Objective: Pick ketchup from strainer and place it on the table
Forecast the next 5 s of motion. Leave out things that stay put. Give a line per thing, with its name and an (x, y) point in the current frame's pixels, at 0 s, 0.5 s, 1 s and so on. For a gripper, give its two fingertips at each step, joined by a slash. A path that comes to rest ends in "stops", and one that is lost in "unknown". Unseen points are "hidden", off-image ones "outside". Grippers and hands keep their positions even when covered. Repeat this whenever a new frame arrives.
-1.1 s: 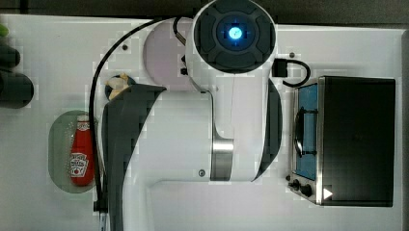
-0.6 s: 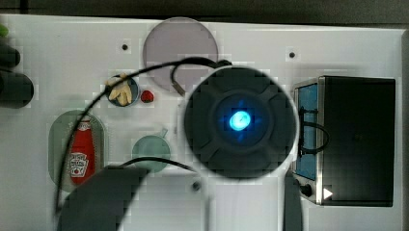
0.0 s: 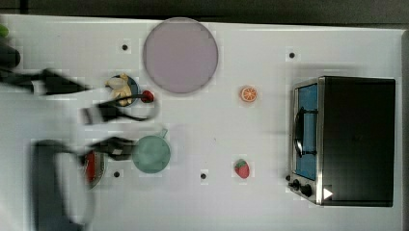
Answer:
red ketchup bottle: (82, 153) (82, 153) (82, 153) (82, 153) (83, 151) (83, 149) (73, 146) (52, 140) (55, 127) hidden hidden
gripper: (123, 144)/(83, 125) (52, 165)/(12, 161) (71, 163)/(37, 164) (86, 171)/(55, 170) (94, 172)/(66, 171) (87, 163)/(66, 162) (80, 164)/(60, 163) (49, 163)/(25, 157) (61, 143)/(35, 136) (152, 98)/(129, 85) (237, 103)/(220, 86)

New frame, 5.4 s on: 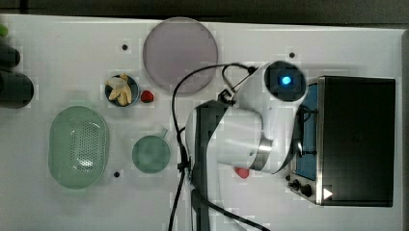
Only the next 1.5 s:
gripper: (239, 131)/(224, 113) (217, 142)/(202, 129) (218, 147)/(198, 129) (230, 127)/(207, 106)

